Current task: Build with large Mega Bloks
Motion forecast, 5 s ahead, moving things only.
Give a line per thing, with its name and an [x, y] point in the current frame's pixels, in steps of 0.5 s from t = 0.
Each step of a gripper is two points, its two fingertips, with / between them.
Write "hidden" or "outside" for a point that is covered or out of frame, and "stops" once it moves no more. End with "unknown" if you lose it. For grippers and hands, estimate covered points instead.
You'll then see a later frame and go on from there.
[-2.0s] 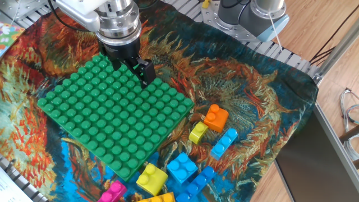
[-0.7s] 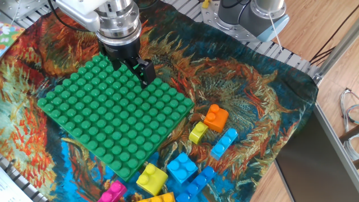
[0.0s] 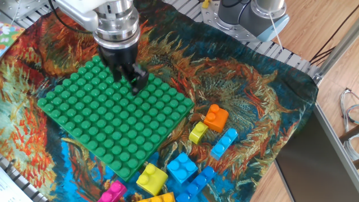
gripper: [135, 91]/[122, 82] [129, 103]/[116, 93] [130, 104]/[117, 94] [133, 103]/[120, 93] [136, 102]/[122, 92] [136, 101]/[120, 92] [138, 102]/[123, 93] [156, 111]/[140, 100] [165, 112]/[147, 102] [178, 128]/[161, 118] [186, 136]/[167, 126]

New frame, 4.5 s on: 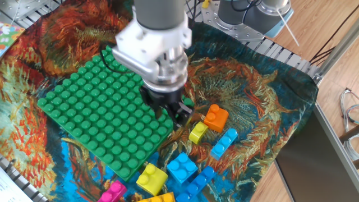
gripper: [178, 127]/[161, 117] [185, 134]/[166, 123] [192, 153]/[174, 141] [198, 162]/[180, 150] [203, 175]/[186, 162] [207, 179]/[190, 165] [210, 181]/[193, 167] [211, 182]/[194, 168] [211, 185]/[194, 170] [209, 188]/[193, 174] [208, 191]/[191, 177]

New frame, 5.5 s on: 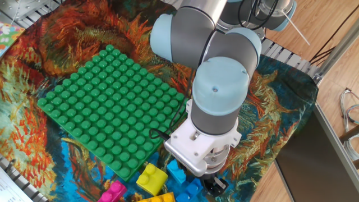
long dark blue block: [195, 187] [195, 187] [195, 187] [195, 187] [195, 187] [196, 184] [203, 180] [205, 180] [198, 167] [187, 156] [174, 145]
gripper: [207, 192]/[191, 178] [205, 192]/[190, 178] [203, 194]/[189, 180] [202, 195]/[189, 183] [196, 190]/[192, 186] [195, 186]/[195, 185] [202, 182]/[202, 182] [203, 183]/[203, 183] [198, 171]/[198, 171] [187, 156]/[187, 156] [167, 146]/[166, 145]

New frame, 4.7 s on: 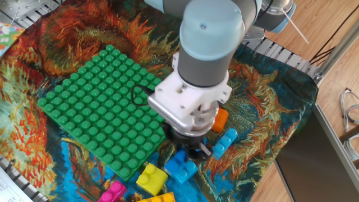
long dark blue block: [185, 154] [167, 139] [149, 124] [143, 119] [139, 115] [135, 111] [135, 114] [135, 116] [133, 118] stops
gripper: [185, 156]/[185, 156] [164, 144]/[164, 144] [152, 131]/[152, 131] [137, 118]/[136, 117] [132, 113]/[132, 113] [132, 112]/[131, 112] [131, 112]/[131, 112] [132, 116]/[132, 116] [129, 119]/[129, 119] stops

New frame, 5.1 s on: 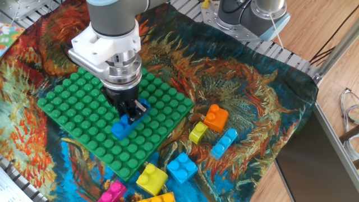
gripper: [128, 120]/[128, 120] [126, 120]/[126, 119] [124, 118]/[124, 118] [124, 121]/[124, 120] [122, 120]/[122, 119] [121, 119]/[121, 118] [123, 120]/[122, 119] stops

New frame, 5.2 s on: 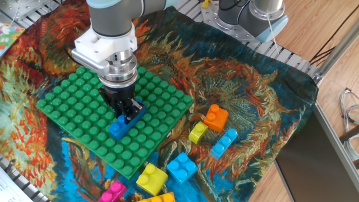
gripper: [125, 120]/[124, 120] [125, 121]/[124, 121] [124, 122]/[124, 122] [126, 125]/[121, 121] [129, 125]/[119, 120] [122, 117]/[122, 117] [122, 117]/[122, 117] [123, 121]/[123, 120] [125, 120]/[125, 120] [130, 120]/[118, 113] [130, 121]/[115, 114]

